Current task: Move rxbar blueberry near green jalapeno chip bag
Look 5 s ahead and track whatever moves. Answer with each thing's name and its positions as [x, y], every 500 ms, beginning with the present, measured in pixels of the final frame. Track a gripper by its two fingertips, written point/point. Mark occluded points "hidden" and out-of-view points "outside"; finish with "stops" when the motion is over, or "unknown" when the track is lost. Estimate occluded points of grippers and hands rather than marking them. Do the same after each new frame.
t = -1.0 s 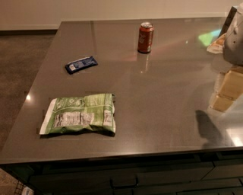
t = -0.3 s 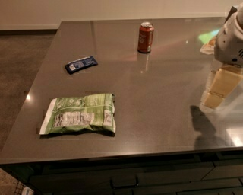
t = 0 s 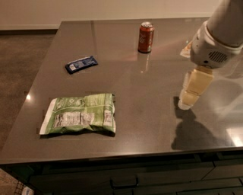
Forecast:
robot gripper with yellow fingers: [183, 108]/[183, 55] [159, 101]/[159, 54] [138, 90]/[138, 46] [125, 82]/[126, 42] [113, 74]/[114, 38] [107, 73]/[105, 38] [102, 74]/[98, 40] [99, 75]/[92, 41] [98, 75]/[88, 42] [95, 74]/[84, 41] [92, 74]/[80, 42]

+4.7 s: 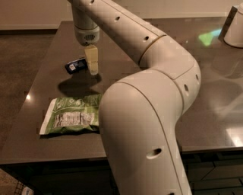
blue rxbar snack bar: [81, 65] [81, 65] [81, 65] [81, 65] [81, 65] [81, 65] [82, 66] [82, 67] [84, 64] [92, 61] [96, 63]
robot gripper with yellow fingers: [94, 74]/[82, 41] [92, 74]/[80, 42] [91, 74]/[78, 43] [91, 75]/[78, 44] [91, 76]/[78, 45] [90, 76]/[80, 51] [89, 74]/[82, 58] [89, 71]/[85, 61] [90, 67]/[88, 59] [99, 65]/[97, 58] [105, 68]/[103, 60]

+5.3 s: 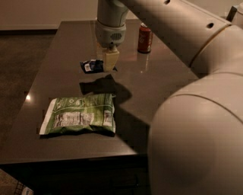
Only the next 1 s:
blue rxbar snack bar: [98, 66] [97, 75] [95, 85]
robot gripper with yellow fingers: [107, 71]/[106, 63] [107, 80]/[106, 71] [107, 88]/[105, 80]

